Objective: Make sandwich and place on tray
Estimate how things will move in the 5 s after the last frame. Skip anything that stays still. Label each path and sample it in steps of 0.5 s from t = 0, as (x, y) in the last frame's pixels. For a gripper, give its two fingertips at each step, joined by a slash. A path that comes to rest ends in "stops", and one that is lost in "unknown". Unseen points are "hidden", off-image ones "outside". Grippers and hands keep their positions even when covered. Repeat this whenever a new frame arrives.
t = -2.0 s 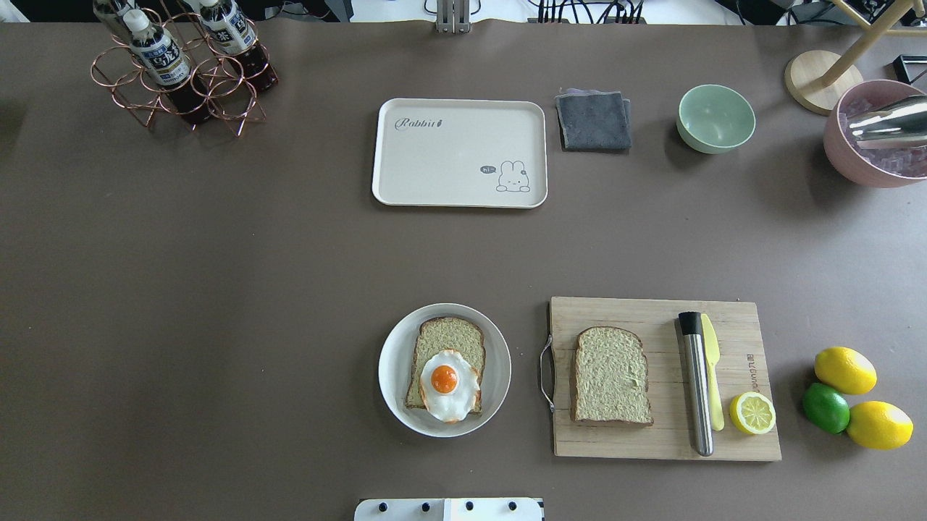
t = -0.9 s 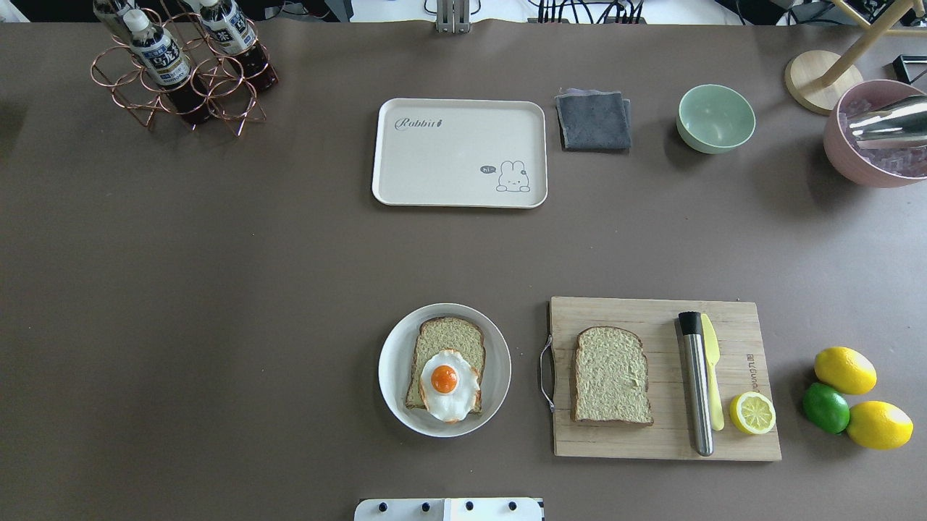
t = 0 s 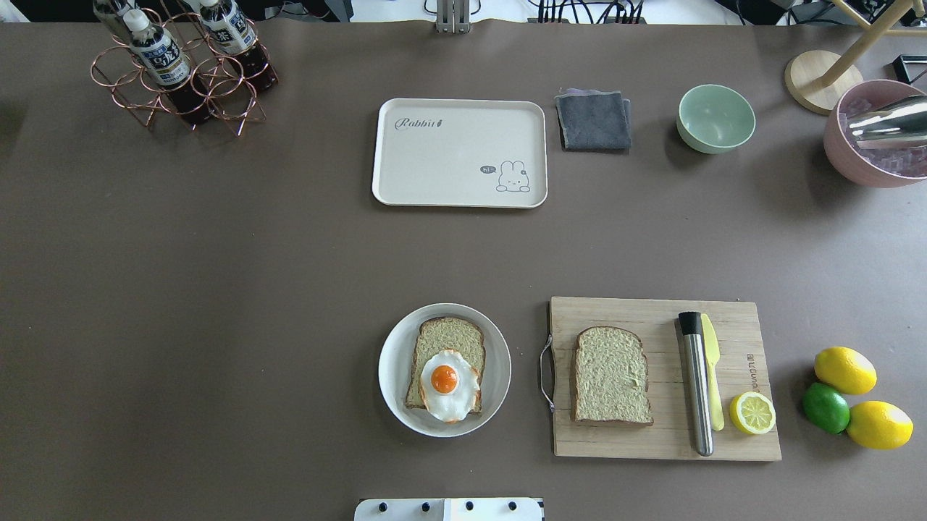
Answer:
robot's left gripper: outside outside outside outside outside outside outside outside outside outside (4, 59)/(64, 79)

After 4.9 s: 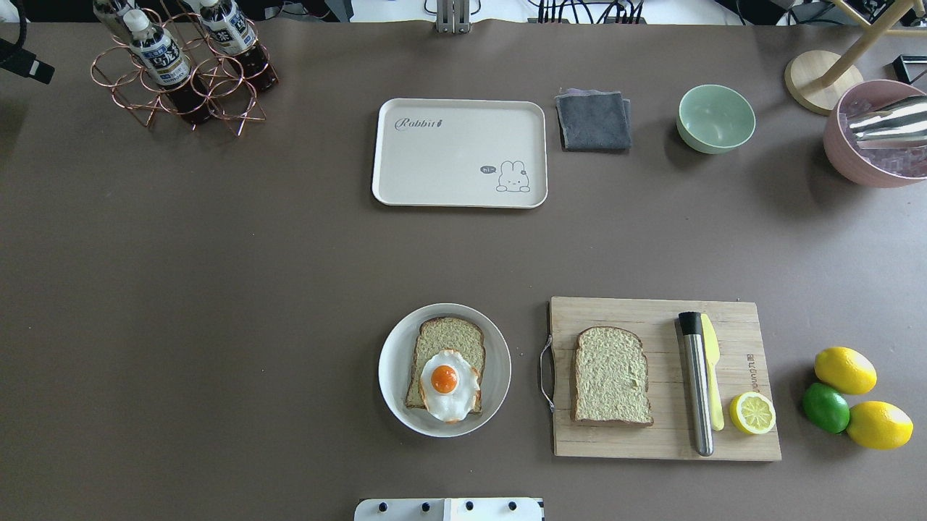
robot's left gripper: outside/(48, 75) (67, 78)/(125, 83) (129, 105)/(184, 102) (188, 137)/(242, 131) (233, 167)/(287, 155) (262, 199)/(316, 185) stops
robot's right gripper: outside (919, 126)/outside (898, 139)/outside (791, 159)/(829, 147) (688, 195)/(730, 198) (647, 252)/(691, 261) (615, 312)/(660, 314) (618, 349)/(664, 348) (615, 370)/(659, 367) (614, 376)/(656, 373) (616, 378)/(653, 376)

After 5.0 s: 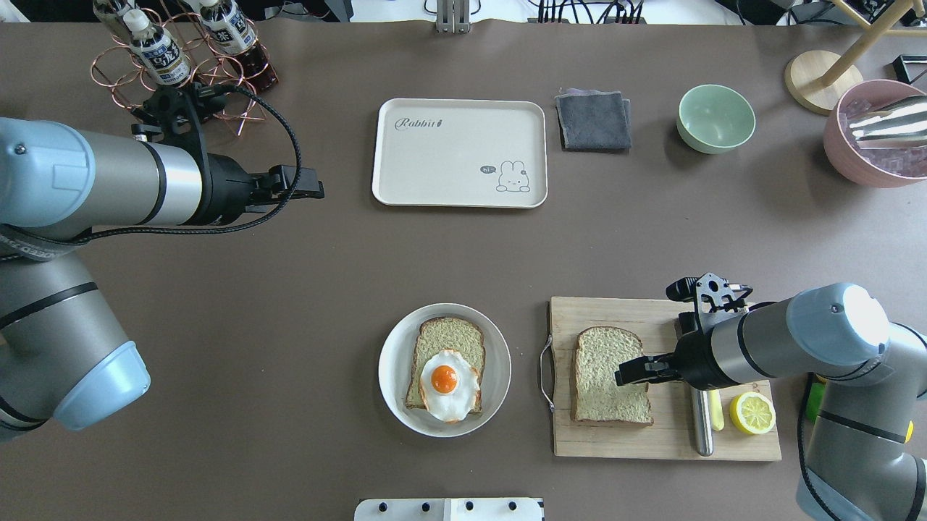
plain bread slice: (613, 376) (607, 375) (607, 371) (606, 356) (566, 353) (513, 354) (470, 371) (450, 380) (443, 372) (439, 364) (440, 363)
robot's right gripper: (617, 378)/(653, 376) (631, 377)/(635, 377) (635, 372)/(637, 371) (645, 355)/(646, 355) (599, 335)/(600, 335) (544, 351)/(545, 352) (494, 373)/(495, 374) (480, 384)/(481, 384) (473, 377)/(474, 377) (471, 369)/(472, 370) (468, 365)/(482, 370)

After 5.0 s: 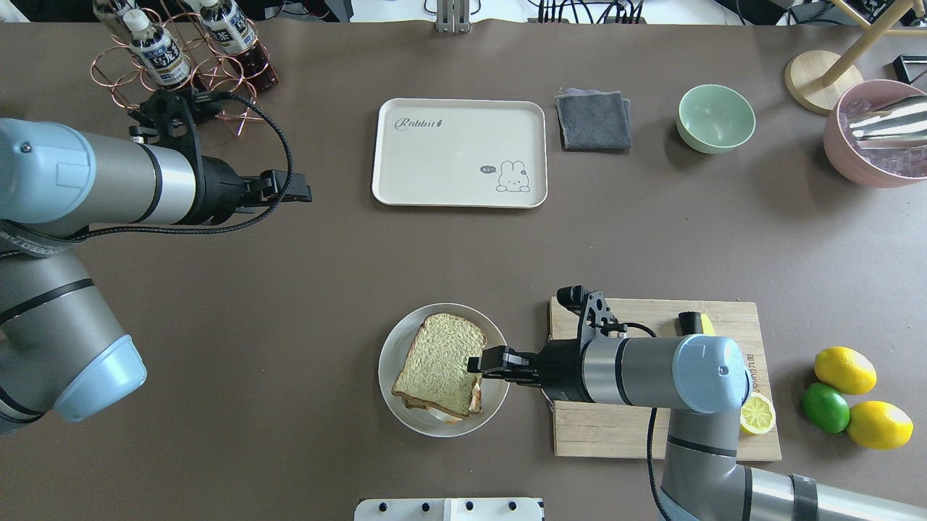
robot's left gripper: (256, 204)/(308, 194) (262, 204)/(315, 193) (282, 221)/(333, 208) (319, 267)/(369, 256) (337, 304)/(387, 296) (341, 322)/(392, 317) (348, 345)/(398, 340) (350, 347)/(399, 343) (357, 357)/(405, 354) (369, 353)/(401, 350) (371, 348)/(393, 346)
robot's right gripper: (468, 364)/(482, 369) (477, 324)/(512, 341) (537, 250)/(573, 273) (591, 207)/(632, 226) (666, 192)/(710, 196) (751, 170)/(795, 163) (775, 160)/(820, 155) (814, 169)/(861, 160) (850, 176)/(897, 164) (901, 175)/outside (904, 176)/outside

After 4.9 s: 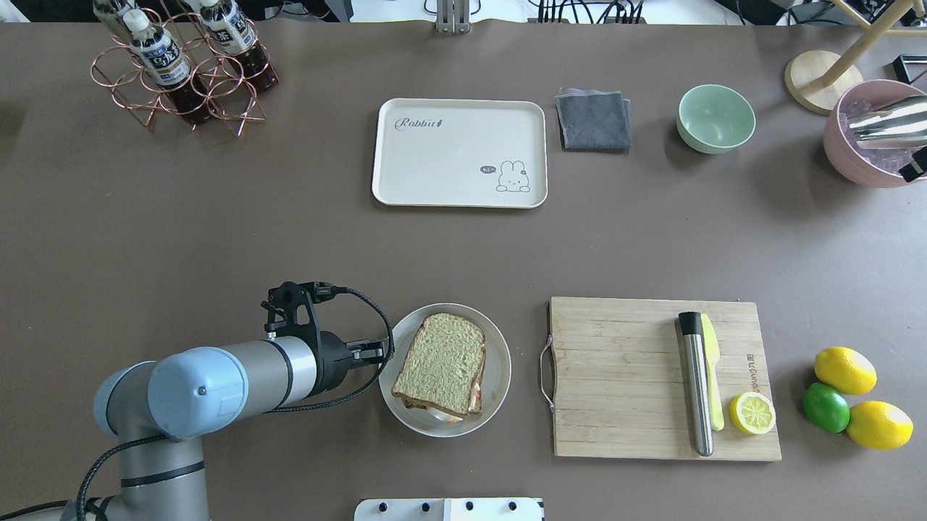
plain bread slice: (440, 363) (440, 363) (440, 363) (440, 363) (442, 364) (444, 358) (447, 340) (449, 298) (451, 249) (453, 200) (456, 167)
round white plate: (445, 369) (445, 369) (445, 369) (445, 369) (446, 370) (449, 363) (451, 346) (453, 305) (454, 256) (456, 208) (459, 175)
bread slice with egg topping: (446, 365) (446, 365) (446, 365) (446, 365) (447, 365) (450, 360) (452, 344) (453, 303) (455, 256) (457, 208) (460, 177)
fried egg: (449, 385) (449, 385) (449, 385) (449, 385) (450, 386) (453, 380) (456, 363) (458, 321) (461, 272) (463, 223) (467, 188)
robot's left gripper: (370, 347)/(393, 344) (371, 353)/(393, 351) (373, 365)/(396, 364) (379, 370)/(395, 369) (379, 370)/(395, 369) (388, 368)/(389, 368) (390, 348)/(392, 348) (390, 307)/(391, 307) (394, 258)/(396, 258) (395, 214)/(396, 214) (401, 187)/(403, 186)
robot's right gripper: (905, 176)/outside (902, 169)/outside (908, 169)/outside (925, 173)/outside outside outside outside outside outside outside outside

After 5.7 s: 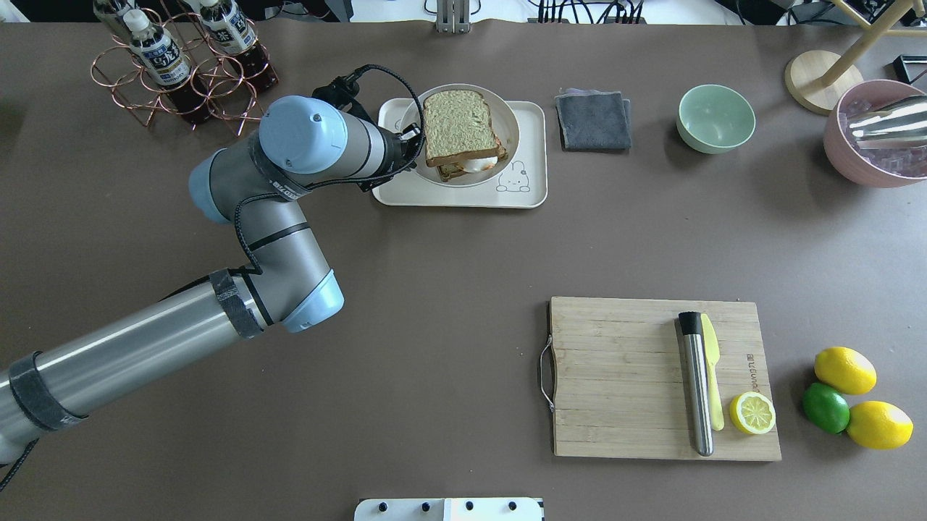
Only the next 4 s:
round white plate: (463, 135) (462, 139) (460, 144) (459, 152) stops
robot's left gripper: (410, 164)/(411, 163) (408, 166)/(409, 165) (407, 170)/(408, 169) (410, 180)/(410, 179) (414, 178)/(414, 177) (408, 183)/(419, 173) (379, 163)/(418, 133) (346, 143)/(390, 118) (290, 125)/(336, 104)

